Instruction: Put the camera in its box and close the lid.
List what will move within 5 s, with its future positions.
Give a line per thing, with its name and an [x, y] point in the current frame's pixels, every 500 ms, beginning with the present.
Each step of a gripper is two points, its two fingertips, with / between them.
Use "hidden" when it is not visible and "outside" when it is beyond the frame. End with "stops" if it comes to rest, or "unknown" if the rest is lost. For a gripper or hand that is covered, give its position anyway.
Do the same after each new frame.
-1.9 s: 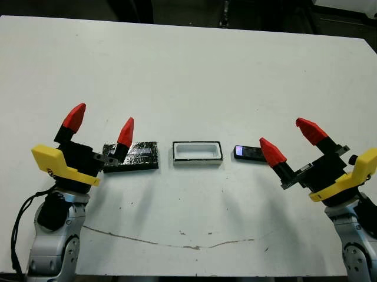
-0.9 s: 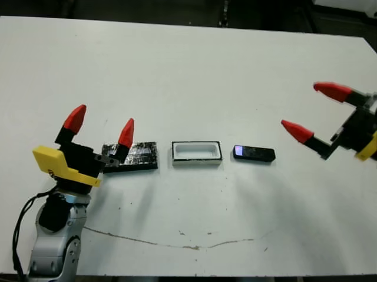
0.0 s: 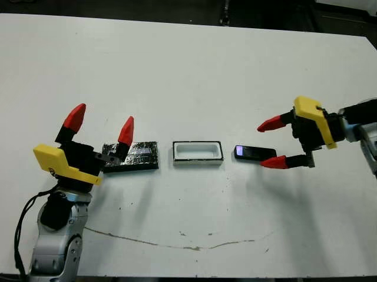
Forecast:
small black camera: [255, 153] [255, 153] [255, 153] [255, 153] [255, 155] [256, 152] [255, 116] [211, 119] [192, 133] [193, 137] [192, 144]
right gripper: [260, 163]/[257, 130] [254, 166]/[252, 132] [250, 168]/[249, 135] [248, 170]/[247, 143] [245, 165]/[245, 147] [245, 157]/[246, 145] [242, 119]/[247, 106] [200, 125]/[203, 110] [181, 140]/[182, 125] [182, 144]/[183, 129] [182, 150]/[182, 136]

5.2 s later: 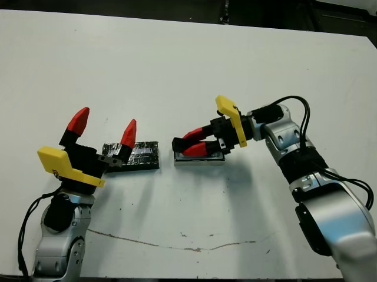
left gripper: [88, 107]/[135, 119] [88, 107]/[135, 119] [89, 107]/[135, 119] [89, 107]/[135, 119] [88, 106]/[134, 120] [89, 93]/[130, 120] [103, 87]/[128, 130] [127, 112]/[133, 155] [137, 127]/[135, 169] [134, 133]/[133, 173] [131, 137]/[130, 172]
right gripper: [182, 153]/[182, 139] [187, 155]/[186, 142] [194, 156]/[192, 141] [204, 158]/[200, 139] [215, 148]/[216, 121] [243, 135]/[259, 113] [268, 151]/[288, 144] [273, 150]/[281, 146] [274, 149]/[278, 147] [274, 150]/[277, 148] [273, 152]/[277, 150]

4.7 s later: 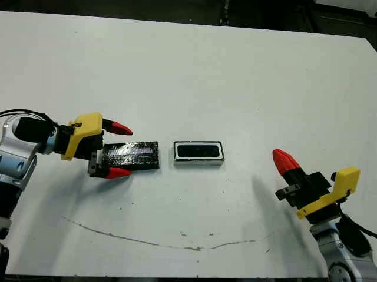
black box lid: [130, 157] [130, 157] [134, 152] [139, 145] [154, 146] [168, 147] [181, 149] [192, 151] [203, 153] [201, 151] [199, 150]
left gripper: [133, 134]/[131, 173] [130, 140]/[130, 171] [131, 138]/[135, 165] [133, 135]/[141, 157] [148, 135]/[155, 158] [163, 136]/[168, 158] [176, 137]/[181, 160] [189, 138]/[193, 161] [201, 140]/[205, 163] [200, 138]/[204, 162] [198, 137]/[203, 161]

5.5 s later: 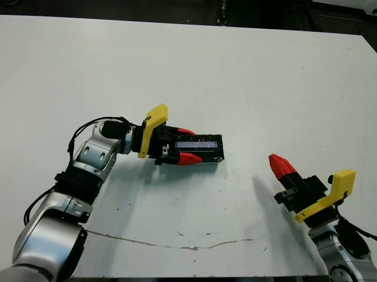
left gripper: [196, 135]/[202, 160] [190, 134]/[197, 158] [186, 135]/[193, 158] [176, 135]/[183, 163] [169, 135]/[177, 168] [149, 128]/[150, 166] [115, 81]/[135, 116] [153, 76]/[178, 95] [205, 107]/[214, 114] [209, 126]/[212, 129] [206, 127]/[209, 129]

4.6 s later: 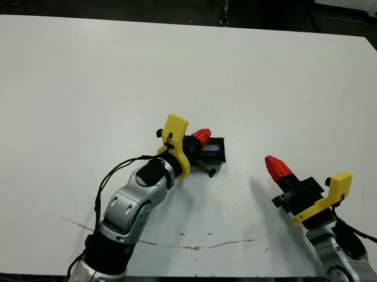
black box lid: [198, 151] [197, 151] [196, 152] [194, 145] [197, 142] stops
left gripper: [208, 129]/[210, 132] [206, 126]/[208, 129] [205, 124]/[207, 126] [181, 104]/[184, 106] [151, 68]/[155, 70] [154, 58]/[158, 66] [164, 74]/[165, 91] [175, 110]/[173, 133] [173, 114]/[179, 141] [171, 117]/[181, 145] [170, 119]/[180, 146]

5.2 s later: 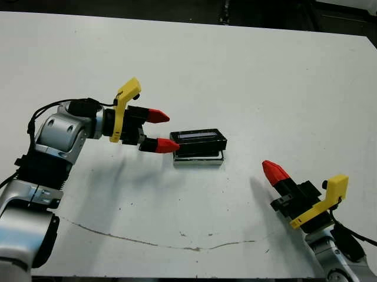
black box lid: [198, 142] [198, 142] [198, 142] [198, 142] [198, 142] [198, 142] [198, 142] [201, 136] [198, 125] [194, 127] [193, 137]
left gripper: [170, 120]/[180, 147] [171, 121]/[181, 148] [173, 124]/[183, 150] [175, 127]/[185, 153] [175, 130]/[186, 153] [176, 131]/[187, 152] [176, 133]/[186, 149] [179, 129]/[189, 145] [175, 119]/[184, 137] [171, 119]/[178, 138] [171, 126]/[176, 146]

